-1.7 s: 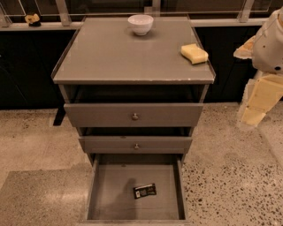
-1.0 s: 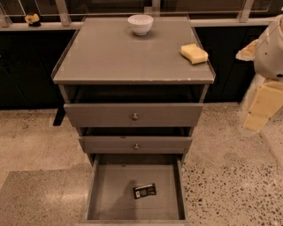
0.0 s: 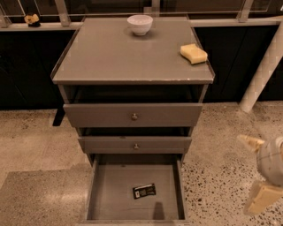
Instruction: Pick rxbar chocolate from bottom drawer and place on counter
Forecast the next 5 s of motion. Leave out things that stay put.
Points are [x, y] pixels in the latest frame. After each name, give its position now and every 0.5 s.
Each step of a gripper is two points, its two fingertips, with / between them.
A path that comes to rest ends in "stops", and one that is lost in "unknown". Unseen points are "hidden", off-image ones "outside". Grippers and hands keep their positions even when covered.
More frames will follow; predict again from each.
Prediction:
robot gripper: [249, 213]/[239, 137] [233, 223]/[226, 166] [212, 224]/[206, 180] [194, 224]/[187, 184] [184, 224]/[177, 183] [174, 219]/[167, 178] [163, 207]/[156, 169] [155, 200]/[149, 163] [153, 203]/[149, 167] [150, 210]/[150, 175] [149, 212]/[150, 177]

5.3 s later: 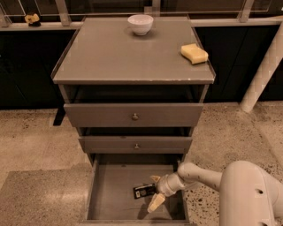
robot gripper: [149, 211]/[151, 177] [152, 205]/[153, 172] [154, 199]/[156, 166] [152, 199]/[154, 167] [149, 198]/[152, 166] [146, 198]/[152, 167] [144, 199]/[150, 168] [143, 200]/[149, 169] [143, 203]/[151, 173] [142, 204]/[152, 174] [142, 202]/[152, 174]

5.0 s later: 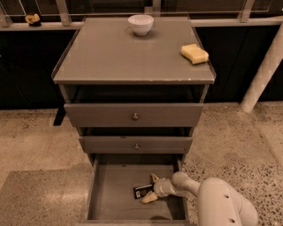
black rxbar chocolate bar: [145, 191] [145, 190] [145, 190] [144, 188] [141, 184] [135, 200] [133, 206] stops
robot gripper: [142, 202]/[152, 174] [143, 196]/[151, 175] [142, 195]/[151, 175] [142, 193]/[149, 176] [140, 186]/[144, 177] [133, 182]/[134, 178] [130, 180]/[131, 178] [130, 180]/[130, 178] [130, 180]/[130, 178] [128, 194]/[134, 173] [128, 205]/[140, 171]

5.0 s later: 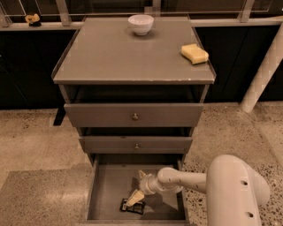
robot gripper: [128, 205]/[140, 171] [128, 209]/[141, 175] [127, 217]/[143, 185] [126, 218]/[143, 185] [125, 218]/[142, 186] [124, 218]/[140, 186] [122, 219]/[138, 187] [120, 221]/[134, 190] [120, 222]/[133, 193] stops

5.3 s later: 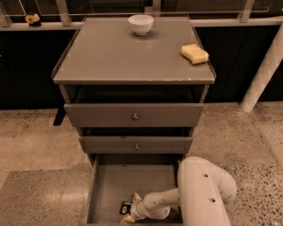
black rxbar chocolate bar: [132, 210] [132, 209] [132, 209] [129, 207] [120, 204] [111, 201] [106, 206] [109, 204] [115, 199] [121, 193] [128, 187]
robot gripper: [121, 222]/[135, 193] [121, 222]/[135, 193] [122, 217]/[132, 195] [119, 211]/[127, 196] [110, 208]/[117, 193] [101, 205]/[106, 190] [95, 210]/[100, 194] [98, 207]/[104, 192] [103, 203]/[109, 187] [109, 196]/[115, 181] [116, 190]/[122, 175]

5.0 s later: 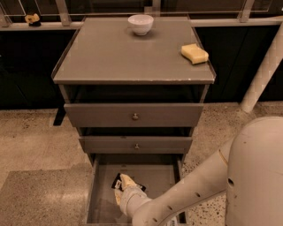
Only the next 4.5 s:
black rxbar chocolate bar: [128, 187] [132, 174] [136, 154] [133, 152] [121, 147] [115, 133] [116, 125] [123, 92] [127, 78] [128, 74]
robot gripper: [116, 190]/[122, 175] [119, 176]/[125, 162] [122, 156]/[126, 142] [120, 154]/[124, 140] [108, 147]/[111, 136] [102, 133]/[104, 122] [102, 125]/[103, 114] [109, 92]/[111, 81] [113, 78]/[114, 67] [114, 74]/[115, 63]

